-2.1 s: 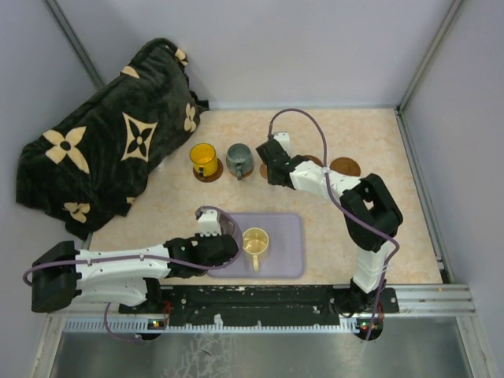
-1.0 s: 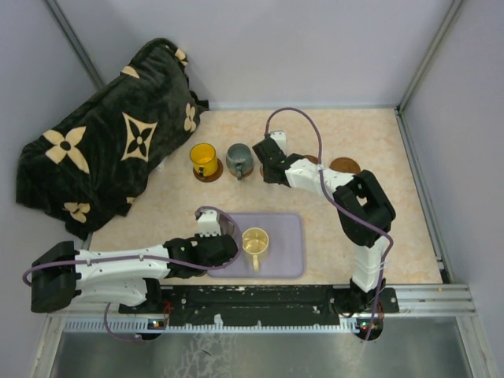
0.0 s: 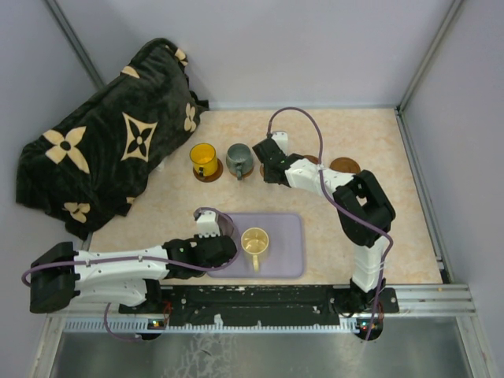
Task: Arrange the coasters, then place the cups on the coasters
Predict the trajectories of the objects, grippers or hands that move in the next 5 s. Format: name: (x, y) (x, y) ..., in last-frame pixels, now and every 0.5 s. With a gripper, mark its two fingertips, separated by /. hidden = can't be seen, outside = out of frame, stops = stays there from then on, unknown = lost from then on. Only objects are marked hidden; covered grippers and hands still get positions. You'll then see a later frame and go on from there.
robot's left gripper: (222, 250)/(226, 250) (223, 250)/(227, 249) (223, 250)/(227, 249) (223, 249)/(227, 249) (221, 250)/(225, 250) (220, 253)/(224, 252) (216, 256)/(220, 256) (211, 258)/(218, 258) (203, 261)/(213, 261) stops
robot's right gripper: (273, 176)/(276, 176) (269, 176)/(279, 176) (266, 176)/(282, 176) (260, 175)/(282, 175) (266, 215)/(286, 213) (255, 254)/(273, 249) (251, 259)/(267, 254) (248, 257)/(261, 254) (251, 259)/(262, 257) (253, 260)/(259, 259) (260, 262)/(268, 261)

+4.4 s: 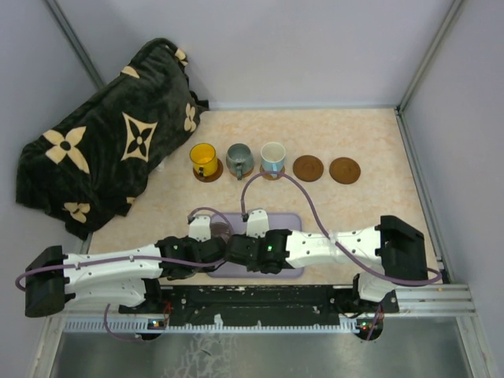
robot's left gripper: (202, 261)/(213, 261) (206, 262)/(216, 263) (202, 263)/(212, 265) (203, 263)/(214, 264) (211, 258)/(223, 259) (224, 249)/(230, 250) (223, 247)/(227, 248) (227, 230)/(231, 231) (252, 198)/(257, 200) (288, 169)/(292, 171) (310, 162)/(314, 163)
robot's right gripper: (252, 260)/(259, 258) (258, 262)/(266, 261) (265, 262)/(274, 260) (264, 258)/(275, 255) (258, 255)/(273, 251) (262, 251)/(279, 248) (269, 247)/(286, 245) (296, 221)/(314, 224) (314, 214)/(331, 218) (353, 181)/(380, 196) (380, 168)/(408, 185)

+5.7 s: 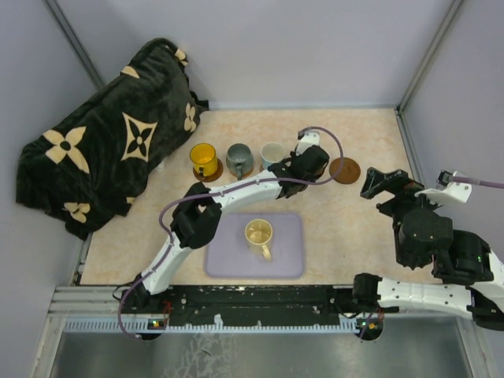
robot's left gripper: (303, 168)/(307, 169) (305, 168)/(308, 169) (305, 171)/(308, 172) (305, 170)/(311, 171) (304, 168)/(315, 169) (299, 176)/(310, 177) (303, 175)/(314, 176) (306, 177)/(317, 179) (306, 177)/(317, 179) (307, 178)/(319, 180) (293, 174)/(313, 176)
robot's right gripper: (372, 167)/(404, 182) (358, 170)/(391, 183) (351, 173)/(384, 184) (347, 175)/(380, 186) (343, 176)/(376, 186) (339, 177)/(372, 187) stops

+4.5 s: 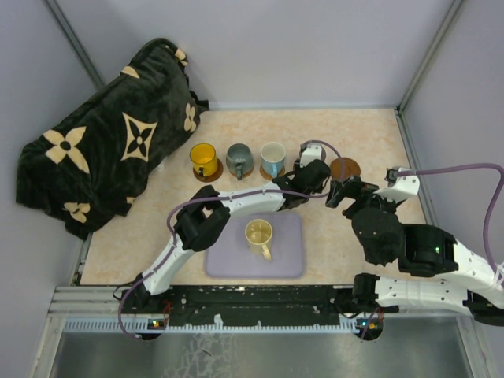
cream mug: (258, 235) (258, 235) (258, 235) (258, 235) (258, 235) (258, 235) (258, 235) (270, 223) (299, 195) (327, 166) (357, 159)
robot's left gripper: (307, 178)/(319, 180) (293, 173)/(312, 176) (270, 170)/(293, 172) (219, 179)/(244, 178) (186, 201)/(212, 196) (173, 214)/(199, 207) (172, 219)/(198, 211) (170, 222)/(194, 213) stops
robot's right gripper: (334, 178)/(367, 187) (338, 178)/(371, 187) (328, 165)/(365, 174) (283, 156)/(316, 155) (270, 208)/(295, 202) (260, 249)/(284, 240) (256, 255)/(277, 247) (264, 254)/(269, 252) (272, 247)/(276, 245) (325, 186)/(329, 187) (356, 176)/(359, 177)

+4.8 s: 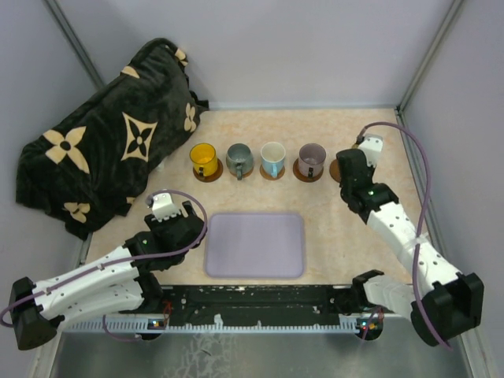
robot's right gripper: (354, 176)/(358, 177) (354, 176)/(357, 177) (349, 167)/(352, 167) (349, 170)/(352, 170) (347, 176)/(350, 176) (348, 176)/(351, 176) (347, 178)/(350, 178) (347, 177)/(351, 178) (343, 179)/(354, 180) (334, 167)/(362, 171) (355, 171)/(384, 182)

